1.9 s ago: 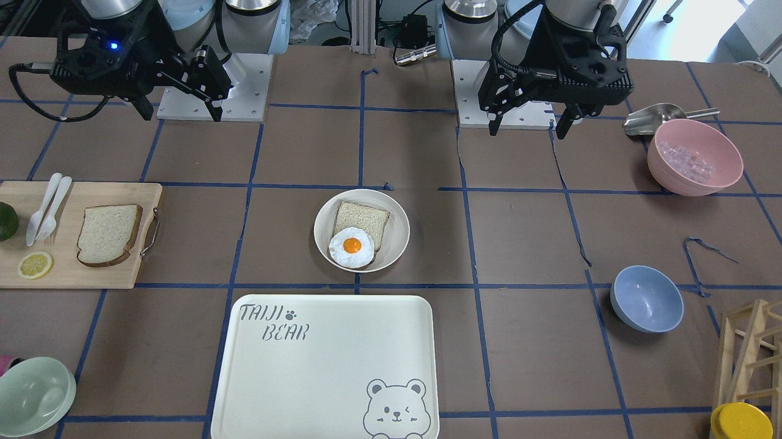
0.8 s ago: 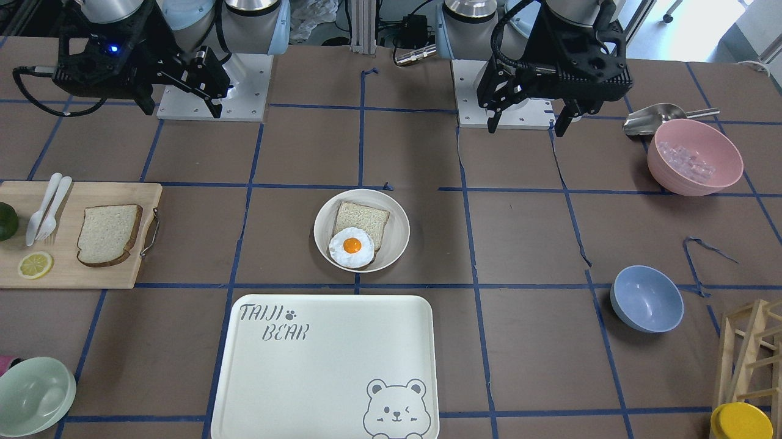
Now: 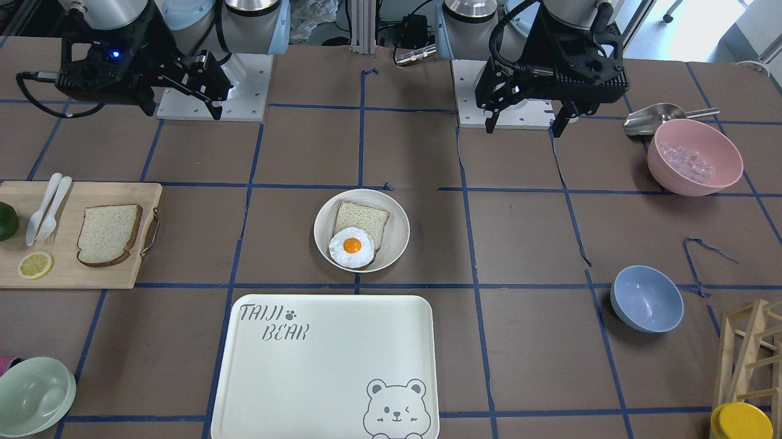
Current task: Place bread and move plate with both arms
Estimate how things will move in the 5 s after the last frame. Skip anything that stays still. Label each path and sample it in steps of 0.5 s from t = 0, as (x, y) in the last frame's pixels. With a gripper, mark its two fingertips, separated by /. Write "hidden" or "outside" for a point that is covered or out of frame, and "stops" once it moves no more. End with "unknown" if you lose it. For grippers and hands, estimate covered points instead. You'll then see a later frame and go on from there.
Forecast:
robot's right gripper: (217, 115)/(156, 111) (217, 117)/(156, 112) (210, 126)/(150, 121) (135, 170)/(79, 161) (116, 226)/(66, 215) (122, 246)/(77, 233) (127, 254)/(85, 242) (128, 254)/(91, 243) (124, 252)/(102, 245) (116, 250)/(107, 247) (105, 249)/(96, 246)

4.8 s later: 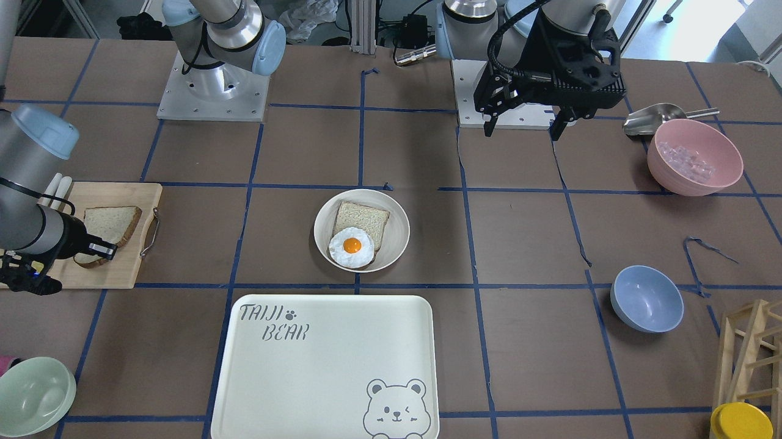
bread slice with dark crust: (108, 234) (138, 230) (168, 225) (229, 225) (297, 226) (364, 227) (364, 225) (365, 228) (366, 232) stops
robot's left gripper: (549, 136)/(489, 133) (549, 136)/(489, 133) (549, 136)/(489, 133) (549, 136)/(489, 133) (549, 136)/(489, 133) (549, 136)/(489, 133) (549, 136)/(489, 133) (549, 136)/(489, 133) (549, 136)/(489, 133) (540, 134)/(481, 131) (485, 144)/(430, 145)
robot's right gripper: (111, 251)/(103, 248) (89, 238)/(83, 236) (148, 234)/(141, 231) (258, 229)/(251, 225) (331, 221)/(325, 216) (354, 230)/(348, 226) (354, 233)/(348, 228) (367, 246)/(337, 224) (355, 242)/(314, 220) (278, 234)/(228, 221) (198, 176)/(137, 173)

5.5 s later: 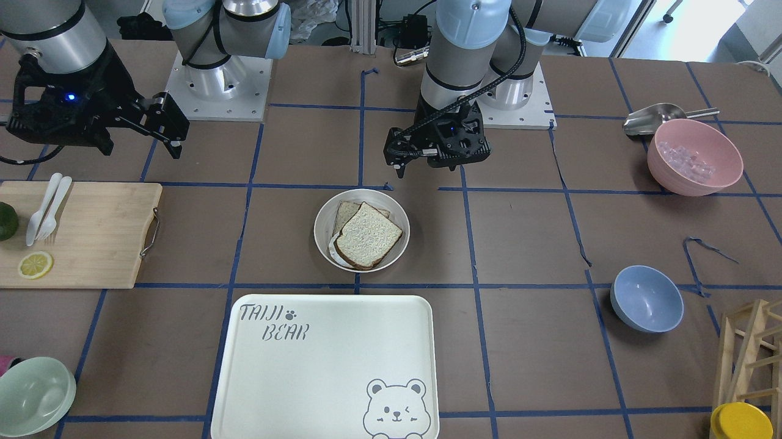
bread slice with dark crust: (368, 237) (368, 237) (368, 237) (368, 237) (368, 237) (369, 237) (366, 239) (363, 241) (360, 243) (358, 244) (351, 275)
round white plate: (362, 230) (362, 230) (362, 230) (362, 230) (362, 230) (363, 230) (360, 233) (356, 235) (354, 237) (352, 238) (345, 268)
pale bread slice: (360, 227) (360, 227) (360, 227) (361, 227) (361, 227) (362, 227) (358, 229) (354, 231) (352, 232) (349, 234) (342, 262)
fried egg: (352, 248) (352, 248) (352, 248) (352, 248) (353, 248) (353, 248) (350, 250) (347, 252) (345, 255) (343, 257) (336, 287)
robot's left gripper: (448, 167)/(402, 174) (439, 178)/(401, 190) (428, 196)/(394, 210) (425, 202)/(393, 218) (424, 203)/(394, 218) (419, 207)/(396, 219) (397, 215)/(395, 216) (396, 214)/(394, 215) (394, 212)/(393, 213) (393, 211)/(392, 212) (388, 232)/(387, 232)

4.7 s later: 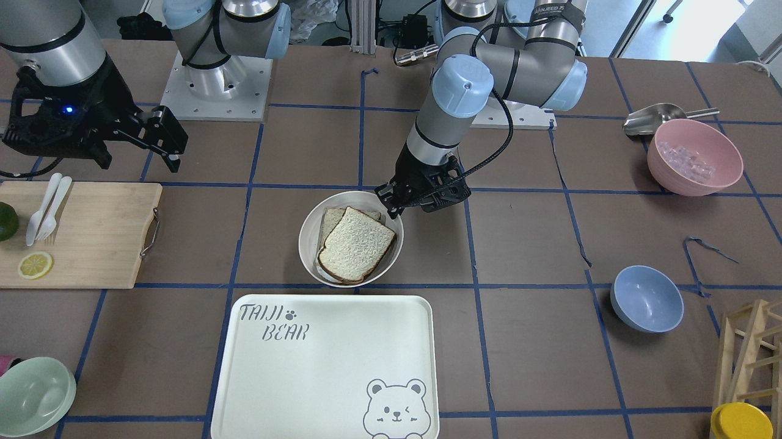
bread slice with dark crust: (357, 245) (347, 294) (338, 342) (337, 358) (337, 366) (338, 374) stops
round white plate: (351, 239) (341, 286) (331, 333) (329, 349) (329, 357) (329, 365) stops
pale bread slice: (348, 234) (338, 280) (327, 326) (325, 341) (325, 349) (325, 357) stops
fried egg: (342, 257) (332, 307) (322, 357) (320, 373) (320, 381) (320, 388) stops
robot's left gripper: (393, 215)/(391, 215) (384, 251)/(382, 252) (374, 298)/(373, 299) (373, 324)/(371, 326) (374, 328)/(372, 330) (374, 328)/(371, 330) (394, 320)/(366, 340) (441, 295)/(400, 313) (502, 215)/(450, 226) (536, 142)/(477, 145) (543, 142)/(481, 141)

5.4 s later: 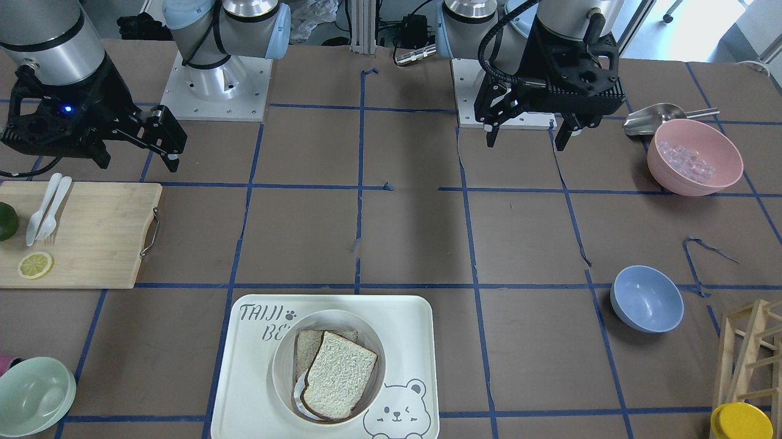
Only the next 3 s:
robot's right gripper: (173, 167)/(110, 164) (174, 167)/(110, 164) (174, 167)/(110, 164) (170, 167)/(105, 164) (190, 147)/(123, 146) (207, 143)/(140, 144) (209, 145)/(142, 147)

